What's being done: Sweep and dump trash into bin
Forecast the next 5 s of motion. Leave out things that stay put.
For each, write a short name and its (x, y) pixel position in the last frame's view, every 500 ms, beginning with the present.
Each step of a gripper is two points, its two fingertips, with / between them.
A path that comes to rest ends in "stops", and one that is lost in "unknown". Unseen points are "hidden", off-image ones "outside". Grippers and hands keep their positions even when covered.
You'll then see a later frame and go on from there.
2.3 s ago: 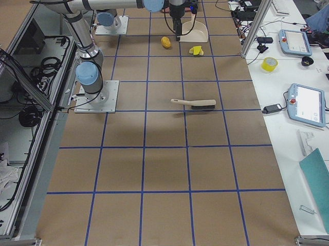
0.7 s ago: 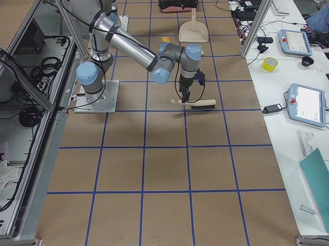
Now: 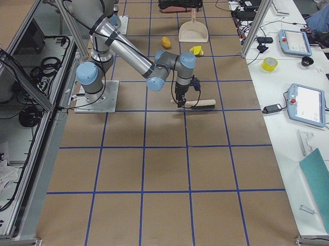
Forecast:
beige hand brush with black bristles: (195, 104) (198, 94) (201, 84) (195, 71) (190, 57) (191, 43) (189, 39) (186, 39) (183, 39) (175, 43) (168, 48)
beige dustpan: (193, 30) (193, 30) (193, 30) (193, 30) (193, 30) (193, 30) (188, 29) (179, 28) (171, 27) stops
yellow sponge piece: (196, 51) (196, 51) (196, 51) (196, 51) (196, 48) (196, 38) (190, 32) (182, 29) (174, 25) (173, 26) (172, 27)
robot's left gripper: (197, 13)/(186, 13) (197, 16)/(187, 15) (194, 17)/(190, 17) (194, 17)/(190, 17) (193, 17)/(190, 17) (193, 17)/(189, 17) (193, 16)/(189, 16) (187, 14)/(183, 14) (174, 12)/(171, 12) (170, 12)/(166, 12) (169, 13)/(165, 13)
robot's right gripper: (177, 101)/(180, 107) (182, 102)/(183, 105) (186, 87)/(188, 90) (180, 67)/(180, 69) (175, 54)/(175, 56) (176, 37)/(176, 40) (176, 28)/(176, 30) (176, 29)/(175, 31) (167, 33)/(166, 35) (155, 41)/(154, 43) (152, 41)/(151, 43)

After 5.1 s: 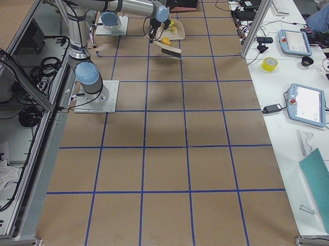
beige hand brush with black bristles: (167, 48) (167, 46) (167, 45) (168, 40) (169, 34) (170, 33) (184, 46) (199, 64) (200, 79) (200, 95) (200, 104)
orange-yellow oval lump: (166, 42) (166, 41) (166, 40) (168, 36) (173, 30) (175, 29) hidden hidden hidden hidden hidden
robot's left gripper: (169, 13)/(165, 13) (169, 13)/(165, 13) (167, 14)/(164, 14) (167, 14)/(163, 14) (167, 14)/(163, 14) (167, 14)/(163, 14) (169, 10)/(165, 10) (173, 1)/(169, 1) outside outside outside
robot's right gripper: (152, 41)/(151, 43) (151, 41)/(150, 42) (154, 40)/(153, 42) (153, 34)/(153, 36) (155, 27)/(155, 29) (157, 32)/(158, 34) (168, 37)/(168, 39) (186, 63)/(186, 66) (191, 91)/(191, 93) (188, 100)/(188, 102) (183, 99)/(183, 102)

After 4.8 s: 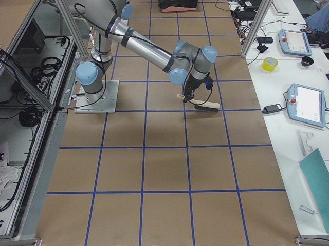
beige dustpan: hidden hidden hidden hidden hidden hidden (197, 22) (195, 32) stops
robot's left gripper: outside outside outside outside outside (192, 2)/(188, 2) (196, 11)/(192, 12) (196, 19)/(192, 19) (197, 18)/(193, 17) (199, 15)/(192, 15) (197, 5)/(188, 6)
robot's right gripper: (184, 99)/(185, 102) (184, 100)/(184, 103) (186, 99)/(187, 106) (192, 95)/(194, 104) (199, 84)/(203, 93) (196, 54)/(201, 63) (185, 41)/(188, 49) stops

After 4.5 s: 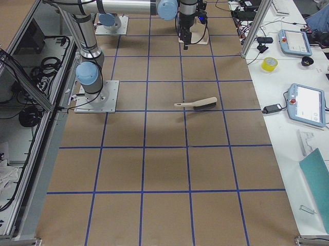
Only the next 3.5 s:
robot's left gripper: (199, 15)/(192, 15) (197, 5)/(188, 6) outside outside outside outside outside outside

